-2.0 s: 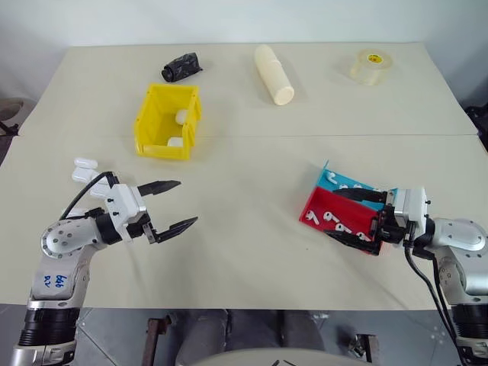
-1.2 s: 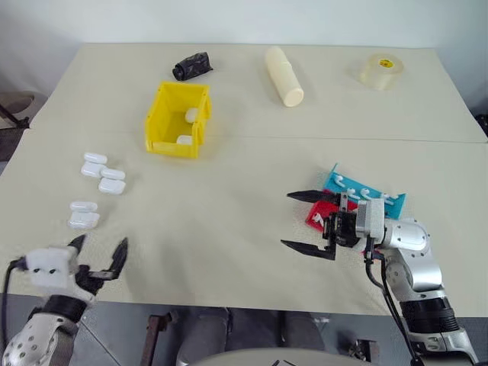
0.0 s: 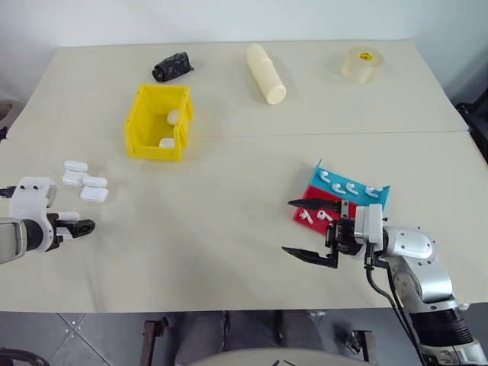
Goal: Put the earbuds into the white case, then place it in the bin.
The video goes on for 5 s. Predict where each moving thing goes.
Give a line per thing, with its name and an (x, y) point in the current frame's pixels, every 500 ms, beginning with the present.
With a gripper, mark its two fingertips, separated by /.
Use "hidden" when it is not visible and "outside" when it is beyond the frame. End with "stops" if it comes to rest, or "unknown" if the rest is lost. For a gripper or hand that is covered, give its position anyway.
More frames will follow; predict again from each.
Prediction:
white earbud charging case: (67, 225) (66, 225) (88, 231) (203, 198) (259, 205) (274, 223) (273, 227) (272, 224) stops
left gripper: (61, 225)/(95, 225) (59, 226)/(89, 230) (77, 237)/(109, 238) (198, 191)/(214, 217) (255, 192)/(268, 227) (272, 206)/(283, 243) (271, 211)/(281, 246) (269, 208)/(280, 244) stops
right gripper: (287, 202)/(281, 247) (285, 202)/(278, 247) (287, 201)/(278, 244) (329, 197)/(313, 237) (387, 215)/(358, 251) (390, 214)/(362, 246) (359, 191)/(341, 218) (355, 192)/(345, 211) (353, 195)/(345, 209) stops

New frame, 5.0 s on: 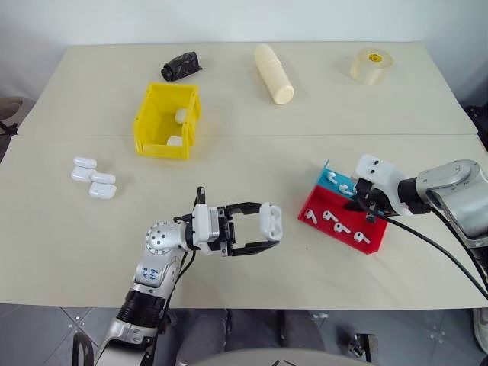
white earbud: (361, 237) (368, 243) (374, 242) stops
right gripper: (351, 197)/(343, 207) (346, 205)/(341, 214) (345, 208)/(342, 217) (340, 208)/(341, 223) (340, 208)/(342, 224) (357, 191)/(357, 206) (380, 219)/(377, 260) (381, 224)/(375, 264) (373, 221)/(370, 256) (376, 230)/(372, 251) (374, 230)/(371, 249)

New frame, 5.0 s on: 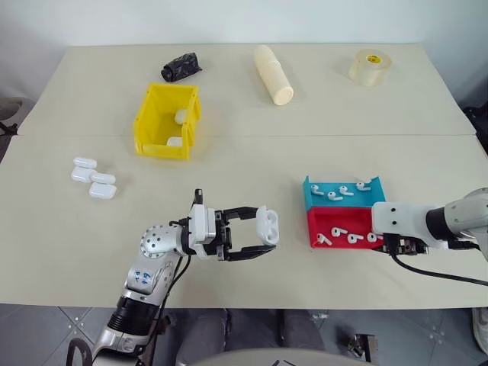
white earbud charging case: (267, 226) (267, 226) (265, 226) (263, 217) (264, 210) (264, 210) (264, 211) (265, 210) (258, 212) (253, 217) (259, 213)
white earbud: (374, 238) (373, 238) (355, 226) (299, 202) (277, 196) (271, 195) (270, 196) (272, 203) (263, 204) (257, 208) (263, 204)
left gripper: (265, 211)/(276, 246) (265, 211)/(276, 246) (262, 212)/(274, 248) (260, 204)/(272, 240) (261, 198)/(274, 233) (262, 198)/(274, 233) (262, 200)/(273, 235) (263, 198)/(275, 234) (255, 199)/(268, 235) (250, 204)/(263, 238) (256, 201)/(270, 234)
right gripper: (374, 230)/(371, 249) (371, 233)/(369, 242) (353, 220)/(352, 232) (295, 194)/(291, 208) (273, 188)/(269, 202) (268, 187)/(264, 201) (267, 188)/(263, 201) (269, 182)/(264, 219) (307, 181)/(297, 224) (390, 188)/(377, 224) (367, 156)/(355, 188)

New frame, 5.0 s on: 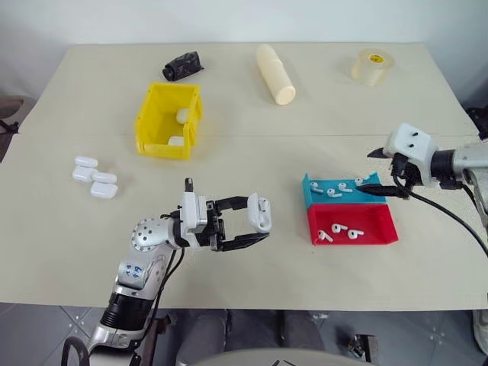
white earbud charging case: (259, 213) (260, 211) (260, 212) (260, 212) (262, 213) (264, 212) (264, 210) (268, 197) (274, 179) (277, 179) (253, 191)
white earbud: (263, 204) (264, 202) (264, 204) (264, 204) (265, 204) (268, 204) (268, 202) (272, 189) (279, 171) (281, 170) (257, 183)
white earbud: (361, 182) (359, 182) (358, 181) (355, 179) (352, 178) (352, 175) (347, 166) (337, 155) (294, 171) (286, 181) (259, 196)
red and blue tray: (348, 210) (346, 209) (350, 213) (352, 216) (354, 221) stops
left gripper: (256, 201)/(270, 234) (257, 199)/(271, 232) (257, 200)/(271, 233) (257, 200)/(271, 233) (258, 200)/(272, 234) (261, 199)/(274, 233) (261, 197)/(274, 231) (264, 186)/(278, 219) (270, 170)/(286, 201) (273, 171)/(287, 201) (250, 180)/(260, 209)
right gripper: (367, 156)/(355, 188) (358, 167)/(358, 194) (355, 174)/(355, 186) (352, 175)/(352, 185) (350, 174)/(348, 183) (350, 171)/(347, 180) (345, 162)/(342, 172) (335, 150)/(330, 161) (293, 165)/(287, 177) (284, 175)/(279, 186) (302, 190)/(298, 202)

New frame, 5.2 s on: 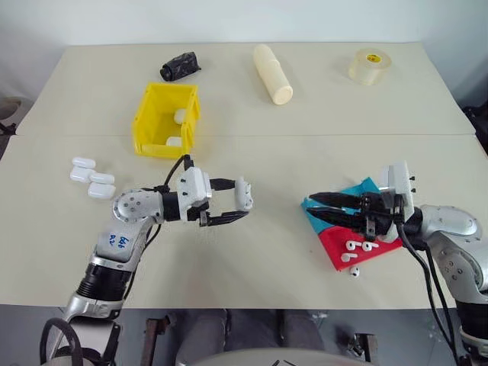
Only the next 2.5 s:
white earbud charging case: (243, 195) (239, 200) (235, 202) (215, 197) (153, 163) (157, 125)
left gripper: (241, 183)/(249, 213) (237, 188)/(245, 217) (231, 189)/(241, 218) (210, 187)/(225, 211) (143, 163)/(168, 169) (146, 126)/(170, 130)
right gripper: (309, 196)/(306, 209) (302, 200)/(301, 212) (303, 194)/(300, 214) (306, 186)/(300, 214) (317, 170)/(300, 210) (320, 169)/(302, 207)

